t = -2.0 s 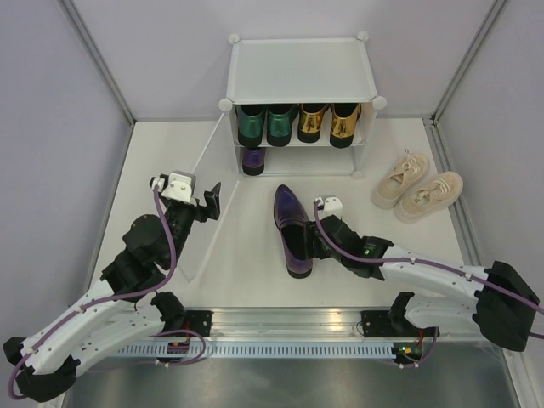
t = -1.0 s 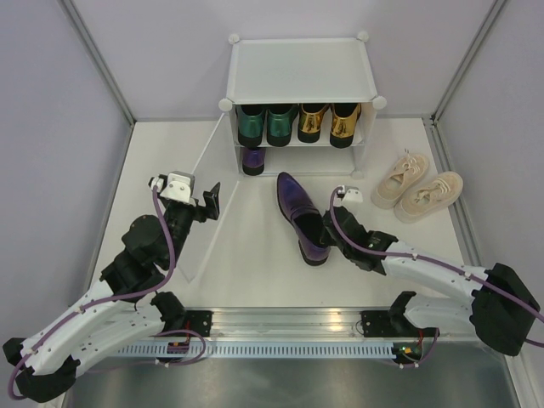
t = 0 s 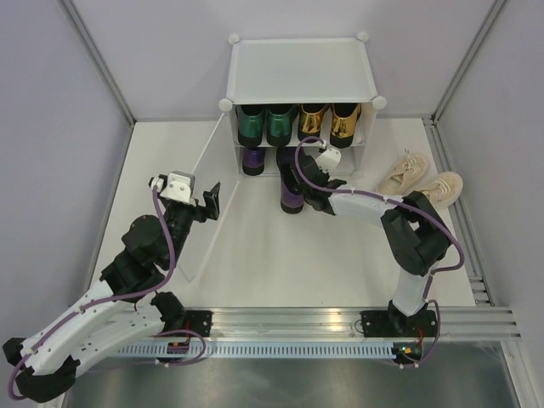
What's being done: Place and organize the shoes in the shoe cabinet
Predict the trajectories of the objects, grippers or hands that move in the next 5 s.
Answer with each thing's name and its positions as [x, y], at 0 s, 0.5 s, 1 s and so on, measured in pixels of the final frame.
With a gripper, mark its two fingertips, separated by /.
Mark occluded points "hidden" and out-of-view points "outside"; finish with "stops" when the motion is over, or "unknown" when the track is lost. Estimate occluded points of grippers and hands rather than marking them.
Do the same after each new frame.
purple loafer: [290, 173] [287, 168] [285, 165] [286, 165] [287, 165] [287, 164] [287, 159] [286, 154] [285, 148] [283, 145] [282, 144]
robot's right gripper: [306, 180]/[306, 180] [300, 171]/[301, 171] [292, 155]/[308, 165] [295, 172]/[314, 178] [280, 199]/[304, 198] [274, 194]/[298, 192] [278, 192]/[298, 191] [285, 179]/[305, 178] [284, 169]/[304, 168] [282, 167]/[301, 165] [280, 164]/[299, 162]

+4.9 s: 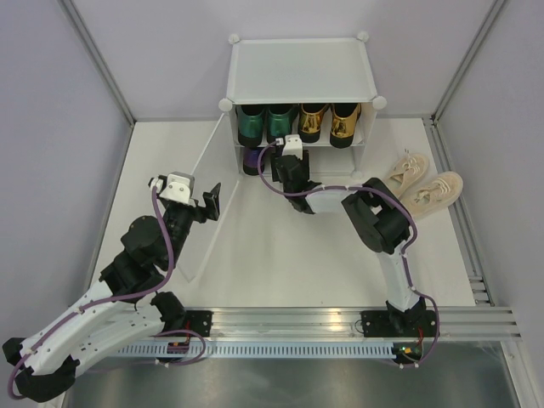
beige lace-up sneaker: [400, 180] [400, 180] [400, 180] [400, 180] [400, 180] [400, 180] [400, 180] [400, 180] [400, 180] [395, 184] [375, 202]
robot's right gripper: [280, 165]/[299, 163] [278, 164]/[297, 161] [277, 164]/[296, 162] [273, 165]/[294, 163] [269, 165]/[291, 163] [274, 161]/[300, 159] [317, 175]/[346, 179] [405, 177]/[422, 191] [400, 175]/[412, 185] [397, 189]/[397, 189] [392, 186]/[392, 186]

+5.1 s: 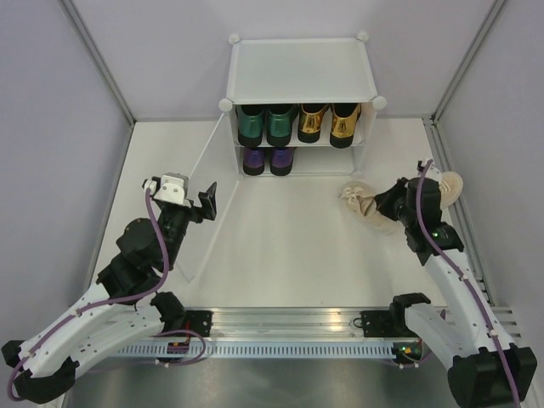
beige lace-up sneaker: [370, 207] [323, 228] [322, 233] [323, 233] [323, 233] [323, 233] [323, 231] [324, 220] [326, 223] [321, 229] [322, 234]
robot's right gripper: [377, 197]/[377, 197] [336, 221]/[336, 221] [339, 227]/[340, 227] [327, 232]/[340, 234] [331, 237]/[352, 239] [328, 254]/[340, 253] [334, 252]/[334, 252] [333, 225]/[333, 225] [336, 221]/[336, 221] [326, 238]/[329, 237] [316, 240]/[338, 236]

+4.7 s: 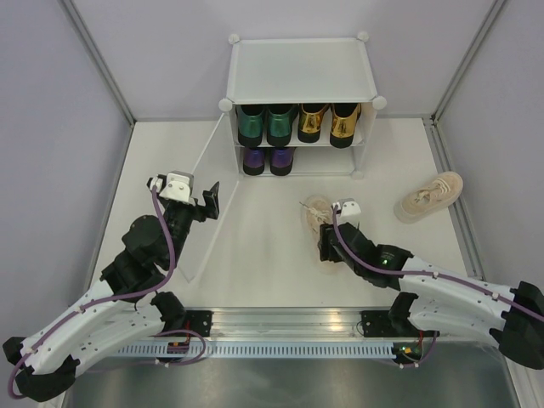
beige lace-up sneaker: [322, 234] [323, 234] [321, 233] [324, 218] [325, 199] [321, 182] [317, 167] [316, 163] [316, 163] [316, 162] [316, 158]
robot's right gripper: [319, 244]/[336, 241] [319, 234]/[339, 231] [326, 229]/[326, 229] [332, 219]/[332, 219] [334, 183]/[334, 183] [328, 171]/[328, 171] [325, 162]/[327, 163] [319, 148]/[334, 152] [317, 171]/[342, 173] [304, 192]/[330, 191] [305, 185]/[324, 184]

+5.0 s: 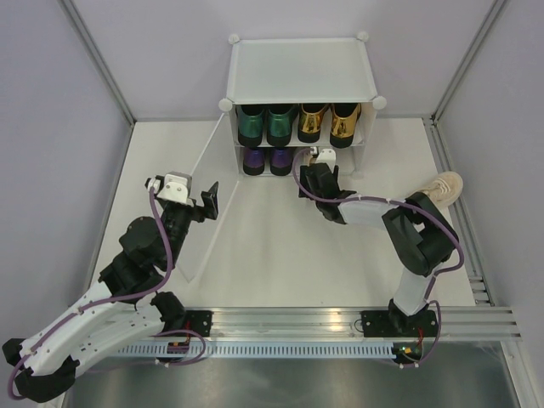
beige lace-up sneaker: [316, 157] [315, 151] [314, 146] stops
robot's right gripper: [305, 184]/[324, 184] [311, 173]/[330, 173] [309, 169]/[327, 167] [305, 168]/[323, 166] [304, 169]/[322, 166] [304, 168]/[322, 165] [298, 169]/[322, 165] [307, 166]/[334, 163] [364, 175]/[389, 184] [408, 183]/[428, 198] [407, 193]/[410, 196]

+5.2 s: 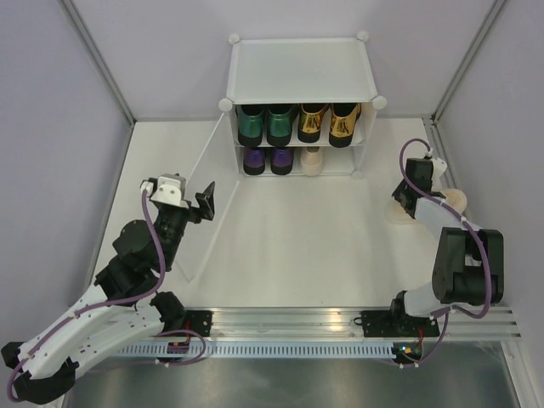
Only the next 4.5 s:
beige lace-up sneaker: [427, 206] [353, 227] [278, 249] [277, 249] [278, 249] [278, 250] [278, 250] [281, 250] [301, 240] [340, 212]
robot's right gripper: [403, 195]/[403, 195] [319, 227]/[319, 227] [291, 265]/[304, 255] [292, 263]/[316, 246] [289, 271]/[310, 253] [279, 265]/[300, 246] [278, 267]/[298, 249] [280, 265]/[298, 249] [310, 249]/[332, 241] [340, 223]/[364, 224]

